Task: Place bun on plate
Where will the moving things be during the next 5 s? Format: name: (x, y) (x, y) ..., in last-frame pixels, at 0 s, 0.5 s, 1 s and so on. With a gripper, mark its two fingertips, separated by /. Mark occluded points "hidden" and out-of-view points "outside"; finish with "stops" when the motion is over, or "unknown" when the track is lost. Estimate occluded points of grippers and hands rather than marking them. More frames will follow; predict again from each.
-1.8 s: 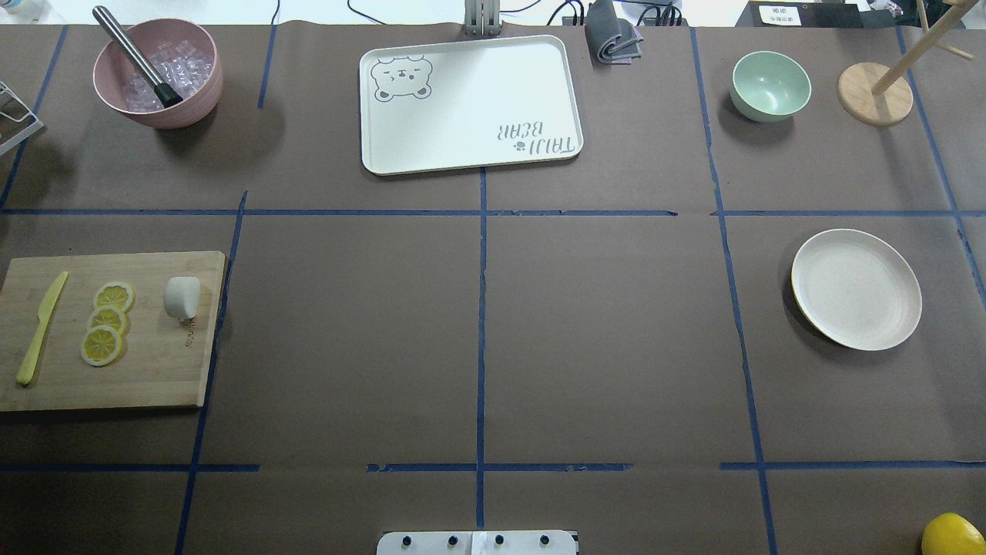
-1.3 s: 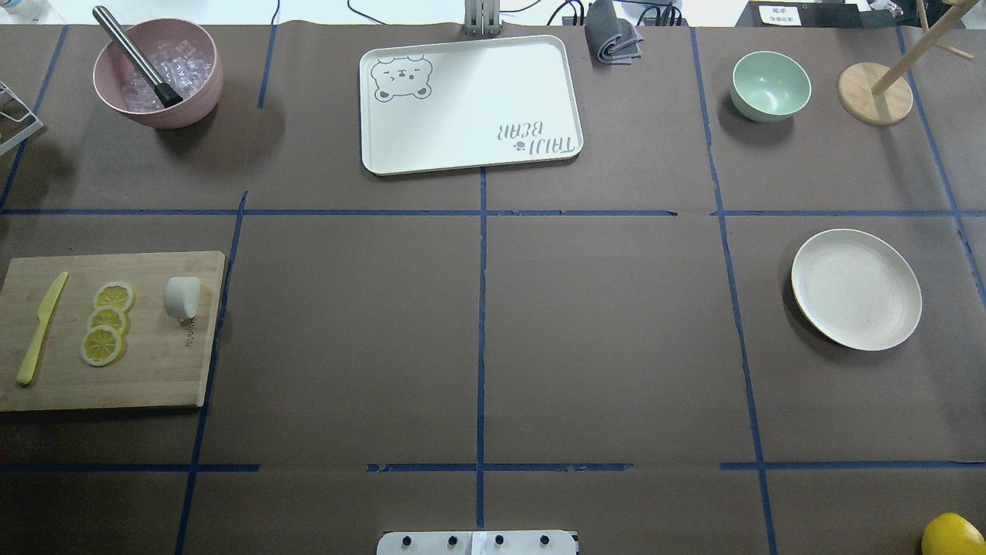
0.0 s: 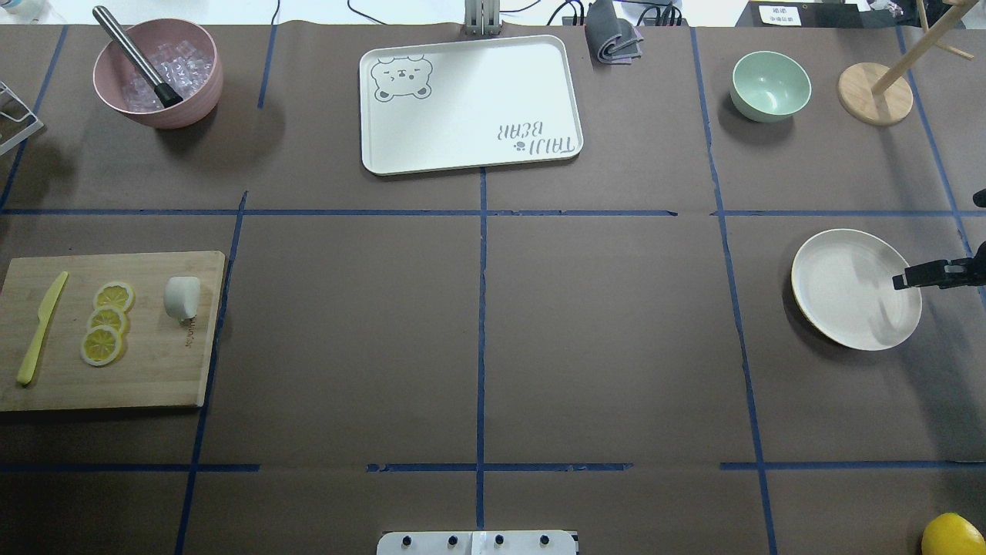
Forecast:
round white plate: (857, 288) (857, 288) (832, 285) (755, 234) (598, 227) (495, 265) (470, 302) stops
robot's right gripper: (893, 283)/(937, 282) (900, 288)/(919, 288) (889, 282)/(892, 282) (810, 222)/(812, 222) (654, 215)/(656, 216) (548, 264)/(550, 264) (527, 296)/(531, 296) (531, 274)/(560, 276) (631, 196)/(688, 192) (843, 164)/(897, 145) outside

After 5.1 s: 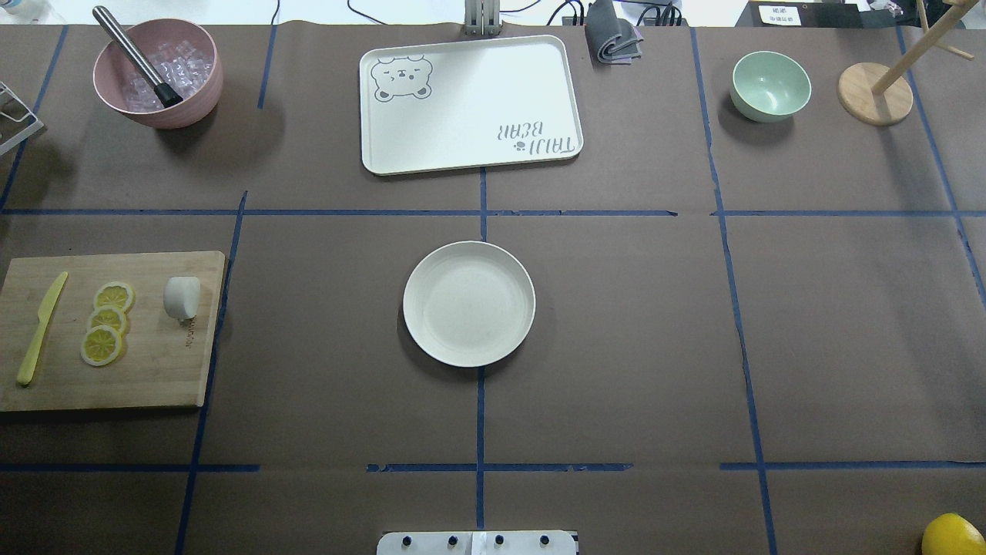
white bun: (182, 298) (182, 298) (182, 298) (182, 298) (200, 288) (219, 278) (267, 259) hidden hidden hidden (464, 308)
robot's left gripper: outside outside/(41, 217) (116, 266)/(176, 268) (153, 291)/(208, 292) (169, 305)/(213, 306) (191, 302)/(207, 303) (276, 269)/(291, 268) (429, 296)/(445, 293) (459, 314)/(479, 310) (440, 313)/(497, 303) (345, 274)/(407, 275)

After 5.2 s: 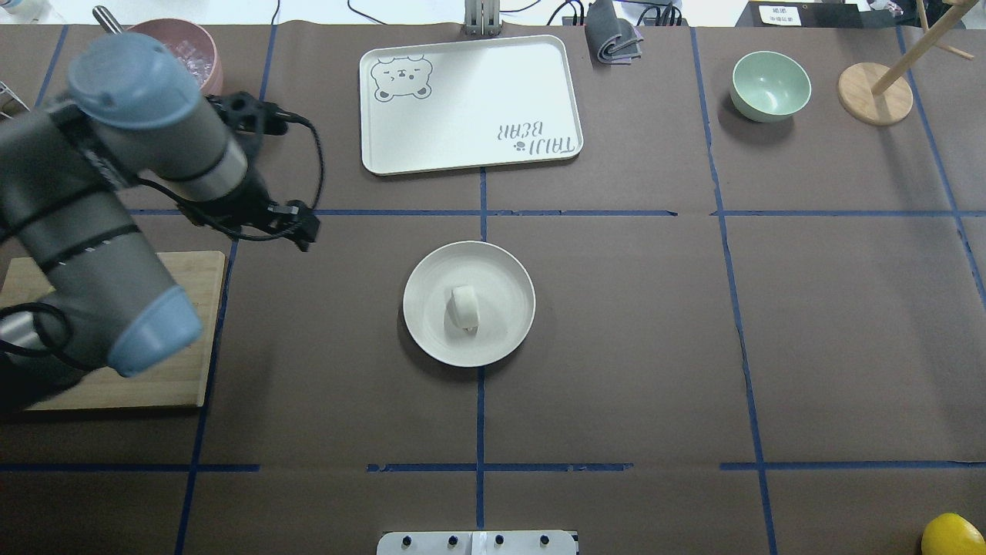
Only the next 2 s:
robot's left gripper: (240, 234)/(302, 244) outside/(19, 187) outside outside outside

